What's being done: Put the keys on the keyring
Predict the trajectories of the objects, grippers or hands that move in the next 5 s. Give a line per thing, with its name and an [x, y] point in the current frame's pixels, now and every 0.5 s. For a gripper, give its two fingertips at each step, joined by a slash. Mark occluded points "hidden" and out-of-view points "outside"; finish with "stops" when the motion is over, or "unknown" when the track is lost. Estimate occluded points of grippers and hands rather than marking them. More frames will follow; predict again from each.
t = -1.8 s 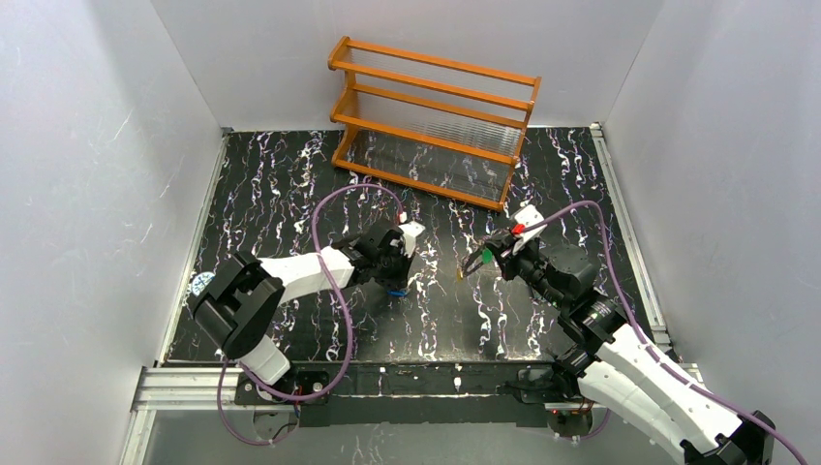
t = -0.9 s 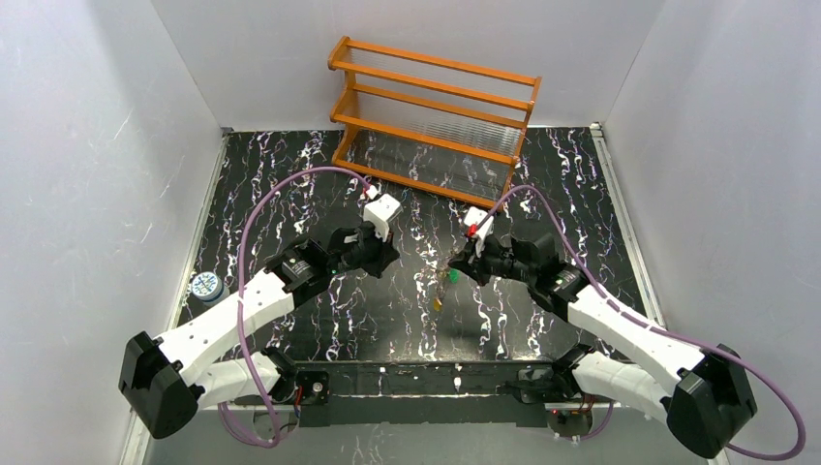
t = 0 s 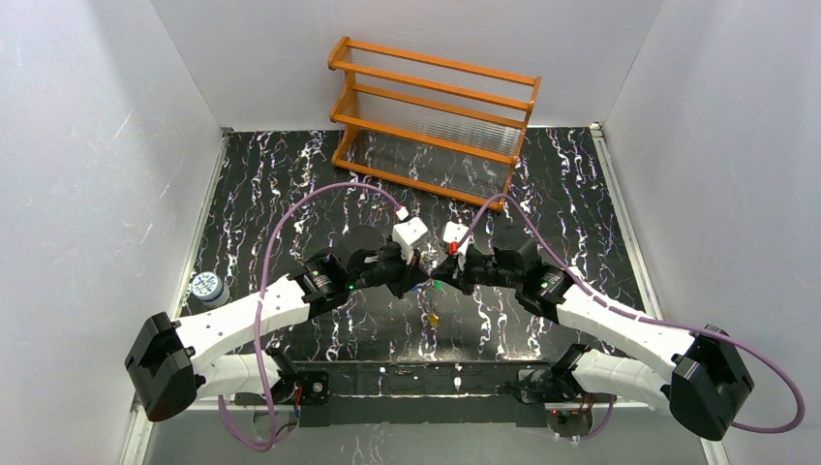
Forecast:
metal keyring with yellow and green tags: [434, 295] [430, 295] [428, 295] [427, 295] [425, 296] [427, 301] [429, 309] [430, 315] [429, 315] [428, 313] [425, 306]
blue-headed key: [419, 285] hidden hidden hidden hidden [419, 298] [419, 293] [418, 290] [418, 298] [418, 307] hidden
robot's left gripper: [428, 275]/[429, 276] [424, 271]/[426, 272] [426, 268]/[427, 269] [423, 271]/[424, 272] [419, 272]/[420, 274] [402, 258]/[417, 278] [415, 279]/[420, 295] [425, 281]/[428, 297] [423, 288]/[426, 298] [425, 292]/[425, 295] [416, 283]/[417, 285]
robot's right gripper: [430, 273]/[430, 273] [430, 273]/[430, 273] [430, 274]/[430, 274] [430, 274]/[430, 274] [430, 276]/[430, 276] [430, 282]/[430, 282] [428, 294]/[428, 294] [428, 296]/[428, 296] [428, 296]/[428, 296] [427, 294]/[427, 294] [427, 292]/[428, 273]

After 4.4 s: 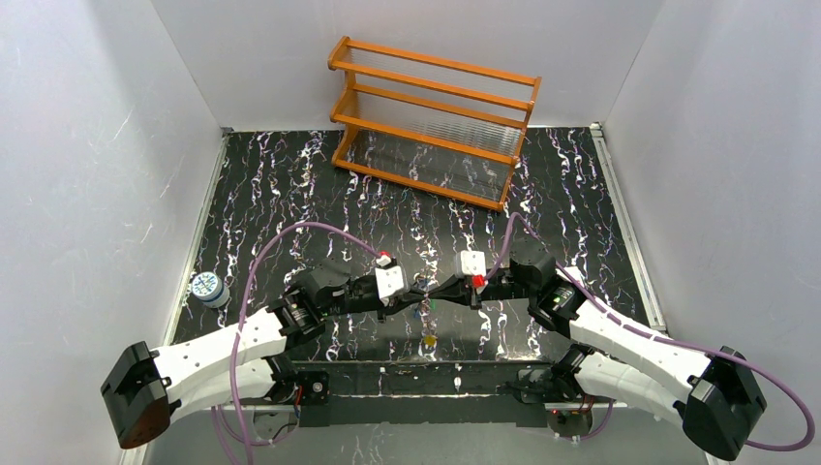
blue-headed key: [418, 307] hidden hidden hidden hidden hidden [419, 289] [418, 298] [421, 310] [427, 306] [421, 302]
robot's left gripper: [425, 293]/[426, 295] [416, 286]/[417, 288] [412, 285]/[413, 287] [414, 288]/[415, 290] [415, 290]/[416, 292] [413, 283]/[417, 294] [399, 278]/[406, 294] [413, 290]/[415, 296] [417, 290]/[420, 298] [414, 285]/[419, 298] [406, 277]/[412, 290]
robot's right gripper: [427, 294]/[427, 294] [427, 294]/[428, 275] [420, 287]/[420, 278] [415, 289]/[415, 283] [415, 291]/[414, 284] [415, 289]/[415, 289] [422, 296]/[422, 296] [422, 297]/[422, 297] [422, 287]/[422, 287] stops

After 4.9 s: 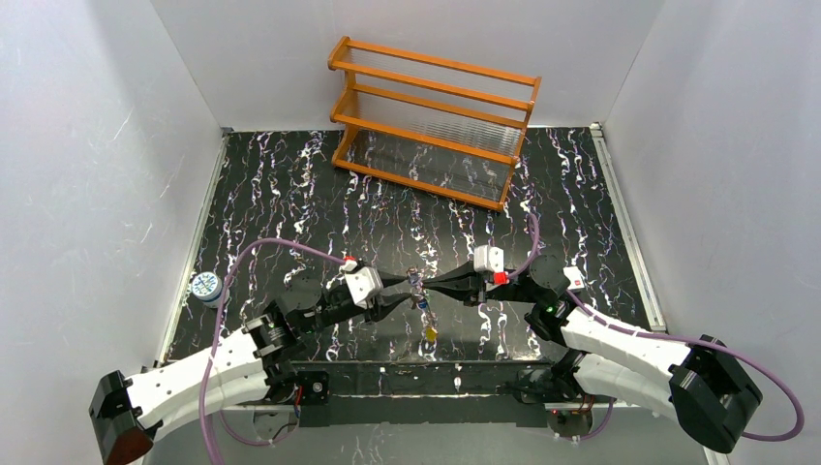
metal keyring with yellow and green tags: [423, 304] [425, 304] [426, 304] [427, 306] [428, 307] [428, 307] [427, 306] [424, 303] [420, 300] [410, 302] [407, 301]
blue-headed key: [422, 302] [418, 300] [414, 299] [414, 301] [414, 302] [414, 301] [414, 300] [407, 297] stops
robot's right gripper: [422, 282]/[422, 282] [421, 283]/[421, 283] [421, 283]/[421, 283] [421, 284]/[421, 284] [421, 284]/[421, 284] [421, 284]/[421, 284] [422, 284]/[422, 284] [424, 287]/[425, 272] [417, 271]/[419, 258] [409, 282]/[409, 271] [407, 282]/[407, 282]

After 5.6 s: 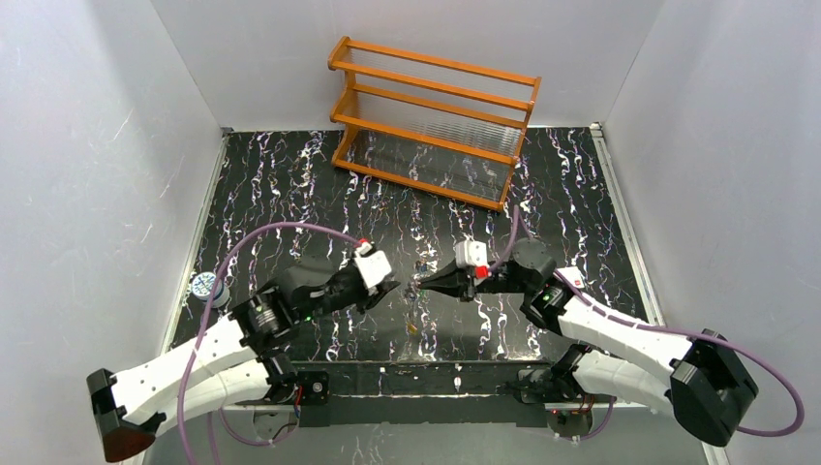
metal keyring with yellow and green tags: [413, 298] [416, 309] [418, 310] [419, 310] [419, 313] [419, 319] [419, 321] [422, 317] [421, 315] stops
robot's left gripper: [396, 271]/[401, 281] [407, 281]/[412, 295] [416, 289]/[417, 292] [417, 293]/[417, 295] [413, 297]/[414, 300] [403, 281]/[408, 293] [412, 274]/[416, 285] [419, 285]/[422, 294] [416, 288]/[418, 298] [416, 291]/[418, 302] [407, 261]/[419, 279]
robot's right gripper: [416, 283]/[416, 283] [420, 293]/[420, 293] [420, 294]/[420, 294] [420, 295]/[420, 295] [421, 294]/[421, 294] [421, 295]/[421, 295] [420, 299]/[420, 299] [420, 298]/[420, 298] [420, 296]/[420, 296] [419, 285]/[419, 285] [419, 279]/[419, 279]

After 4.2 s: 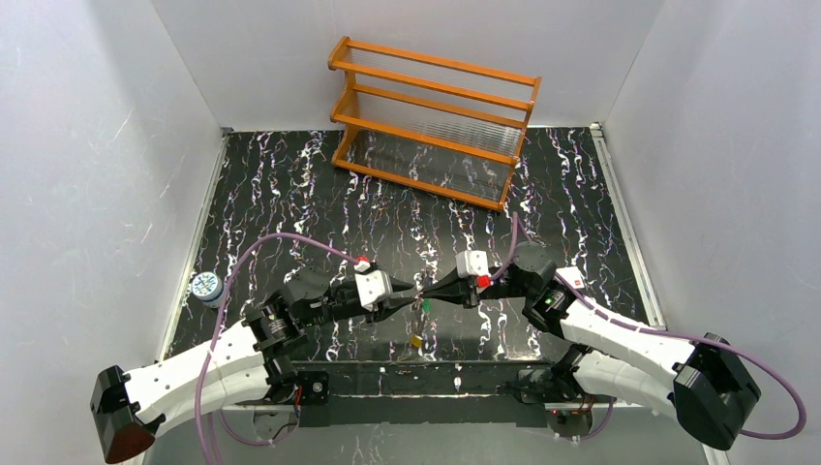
blue-headed key: [425, 284] [422, 288] [419, 292] [417, 296] [418, 302] [418, 308] [409, 280] [406, 277] [402, 277] [404, 286] [409, 298]
robot's left gripper: [414, 287]/[417, 298] [414, 285]/[419, 299] [404, 259]/[414, 272] [413, 274]/[418, 286] [418, 282]/[419, 286] [417, 283]/[419, 291] [415, 287]/[417, 293] [418, 286]/[420, 293] [418, 287]/[419, 289] [412, 284]/[413, 286] [409, 283]/[409, 285]
robot's right gripper: [419, 292]/[419, 292] [419, 282]/[419, 282] [419, 279]/[419, 279] [418, 286]/[418, 286] [418, 288]/[418, 288] [419, 291]/[419, 291] [419, 292]/[419, 292] [419, 291]/[419, 291] [418, 289]/[418, 289] [418, 293]/[417, 276] [413, 282]/[413, 272]

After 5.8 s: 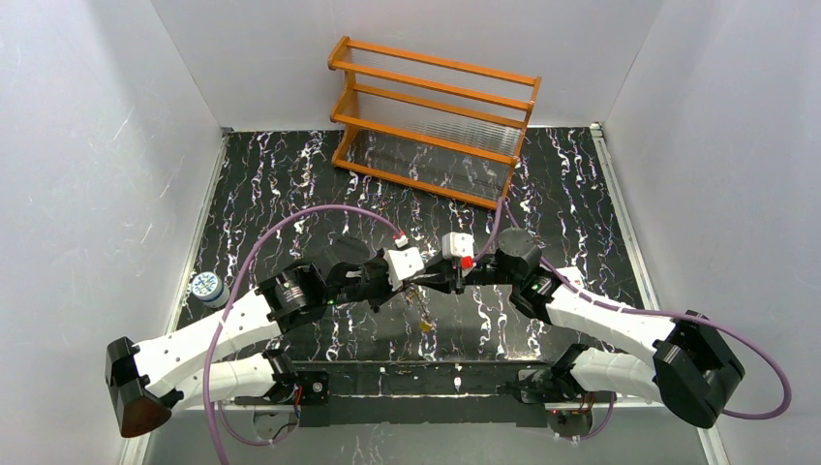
blue-headed key: [407, 294] hidden [408, 295] hidden hidden hidden hidden hidden [419, 290] [414, 307] [413, 310]
robot's right gripper: [409, 281]/[409, 274] [411, 279]/[411, 268] [411, 280]/[411, 275] [411, 281]/[411, 279] [411, 283]/[411, 283] [410, 284]/[410, 284] [418, 282]/[418, 282] [421, 286]/[421, 286] stops

